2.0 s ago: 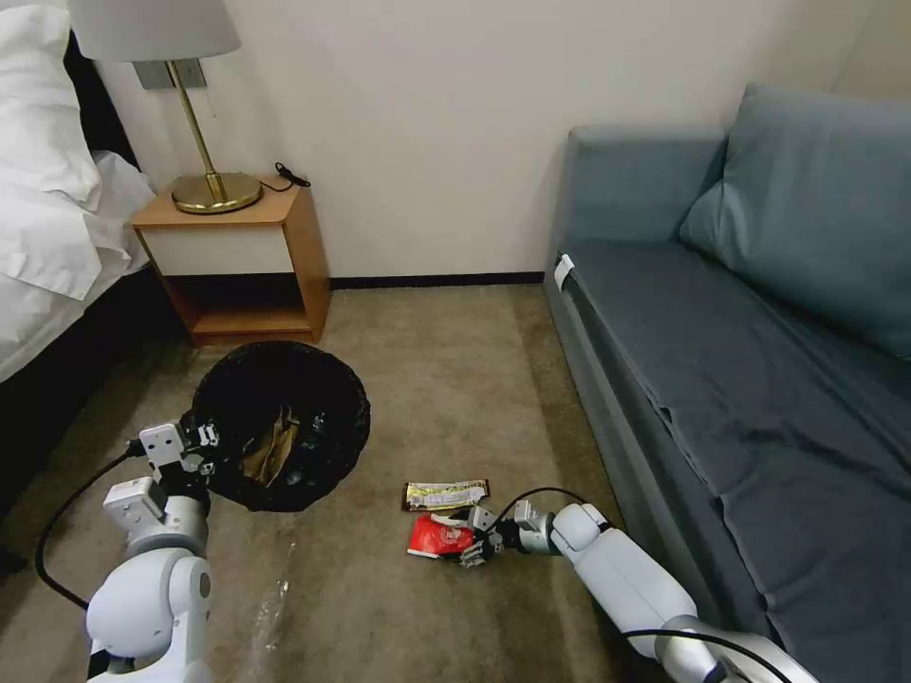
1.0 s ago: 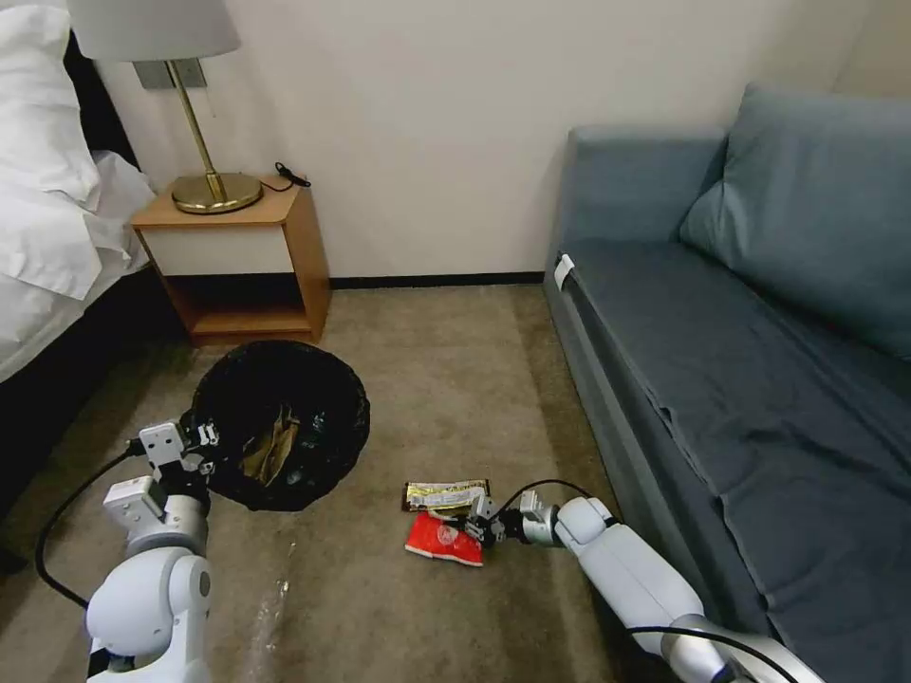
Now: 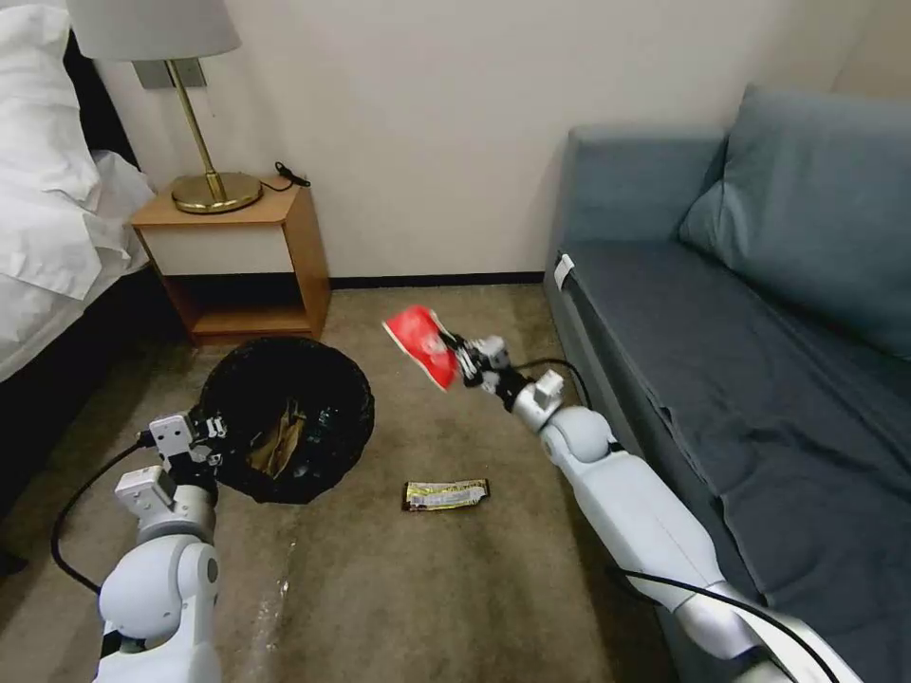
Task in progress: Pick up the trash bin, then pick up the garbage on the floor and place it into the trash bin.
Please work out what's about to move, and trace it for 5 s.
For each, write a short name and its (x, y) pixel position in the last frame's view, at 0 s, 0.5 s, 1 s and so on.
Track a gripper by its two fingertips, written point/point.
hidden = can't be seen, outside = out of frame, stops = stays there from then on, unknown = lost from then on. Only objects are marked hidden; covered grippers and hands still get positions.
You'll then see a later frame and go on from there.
red snack bag: (423, 346) (312, 339) (255, 384) (255, 415) (285, 443) (306, 434) (310, 434) (310, 435) (311, 437) stops
robot's right gripper: (436, 327)/(436, 327) (321, 318)/(321, 318) (271, 374)/(271, 374) (279, 399)/(270, 412) (296, 374)/(267, 419) (363, 293)/(318, 337) (442, 349)/(410, 386) (440, 443)/(422, 485) (457, 468)/(441, 509) (473, 467)/(452, 504) (477, 475)/(454, 509)

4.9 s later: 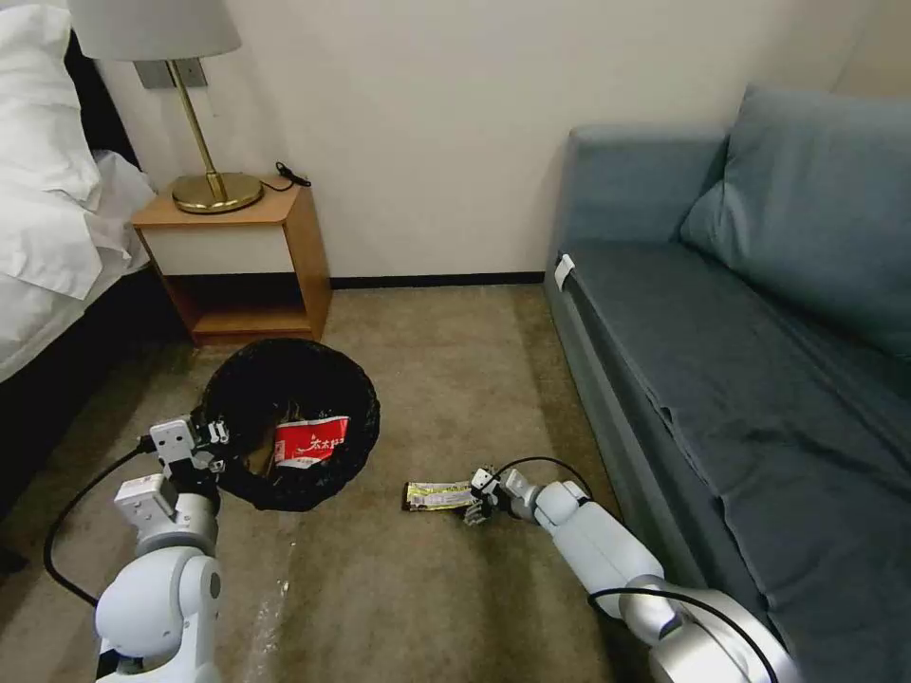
long yellow and white wrapper: (446, 495) (445, 493) (442, 490) (436, 482) (440, 460) (465, 403) (457, 333) (380, 281) (298, 302) (257, 340) (253, 374)
robot's right gripper: (475, 474)/(455, 511) (484, 487)/(458, 517) (481, 493)/(467, 508) (468, 496)/(468, 496) (479, 462)/(479, 462) (504, 415)/(504, 415) (507, 370)/(507, 370) (487, 336)/(487, 336) (396, 307)/(395, 307) (334, 338)/(334, 338) (319, 367)/(319, 367)

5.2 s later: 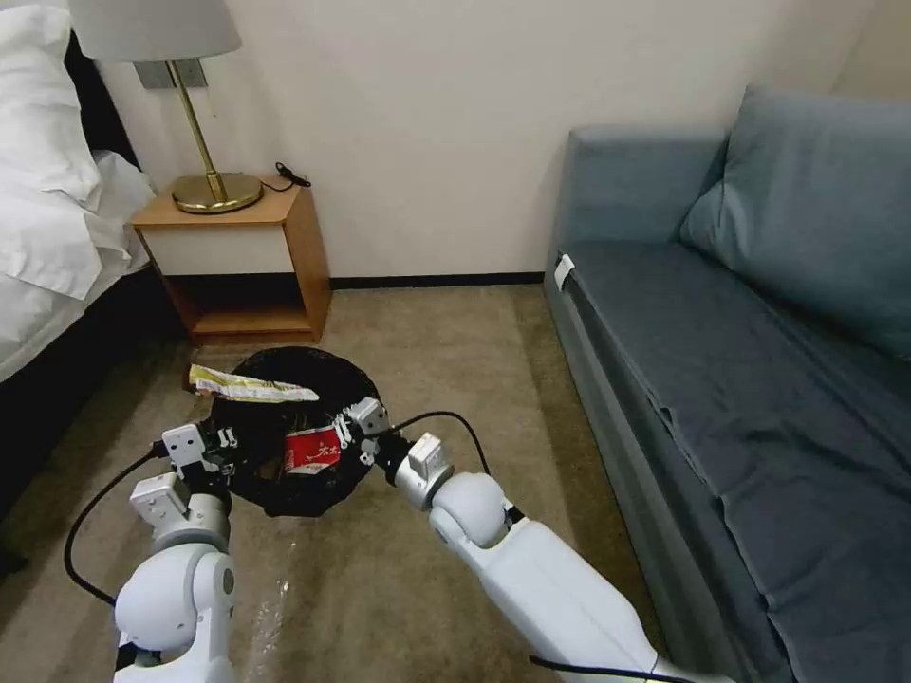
long yellow and white wrapper: (255, 387) (262, 410) (264, 415) (265, 420) (268, 421) (272, 418) (274, 417) (282, 436) (293, 459) (297, 448) (302, 431)
robot's left gripper: (221, 416)/(224, 415) (220, 416)/(223, 415) (218, 416)/(221, 415) (215, 429)/(218, 428) (215, 431)/(218, 430) (215, 429)/(218, 428) (217, 431)/(220, 430) (216, 434)/(219, 433) (217, 435)/(220, 434) (218, 424)/(221, 423) (230, 406)/(232, 405)
robot's right gripper: (316, 382)/(316, 382) (323, 410)/(318, 413) (344, 399)/(313, 425) (362, 386)/(316, 428) (361, 384)/(315, 426) (364, 378)/(323, 423) (343, 352)/(323, 410) (310, 363)/(322, 424) (291, 372)/(338, 419) (366, 188)/(345, 261) (633, 294)/(575, 290)

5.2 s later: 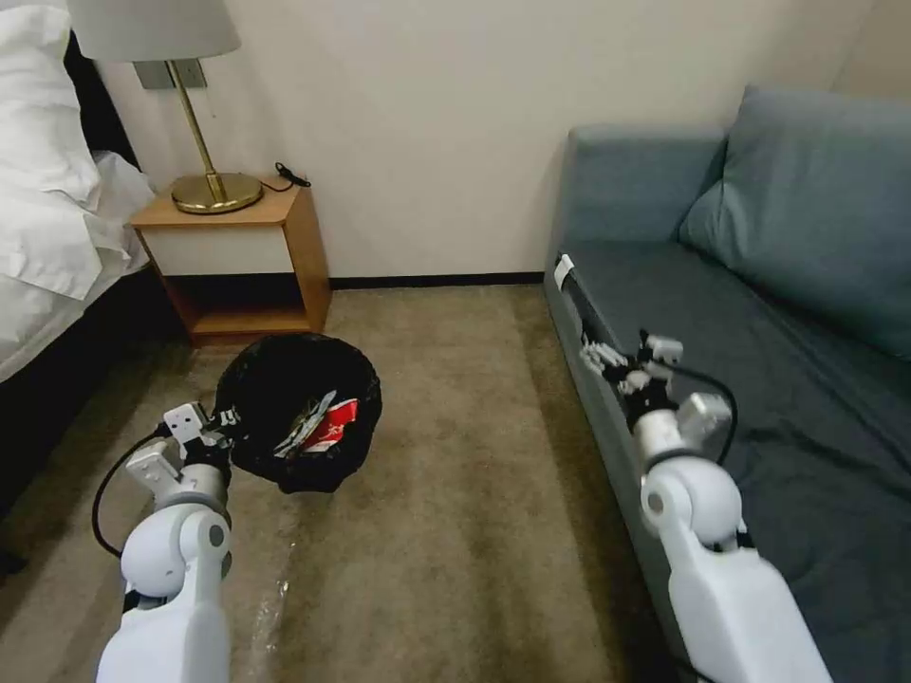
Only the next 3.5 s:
red snack bag: (326, 425) (319, 416) (312, 406) stops
robot's left gripper: (228, 402)/(231, 401) (219, 409)/(221, 408) (231, 403)/(232, 402) (225, 415)/(232, 406) (206, 419)/(233, 389) (209, 384)/(264, 366) (232, 381)/(292, 382) (235, 396)/(294, 395)
robot's right gripper: (641, 335)/(585, 326) (628, 360)/(573, 355) (622, 371)/(565, 370) (620, 371)/(563, 374) (617, 371)/(561, 376) (622, 370)/(567, 369) (623, 380)/(565, 379) (596, 373)/(540, 379)

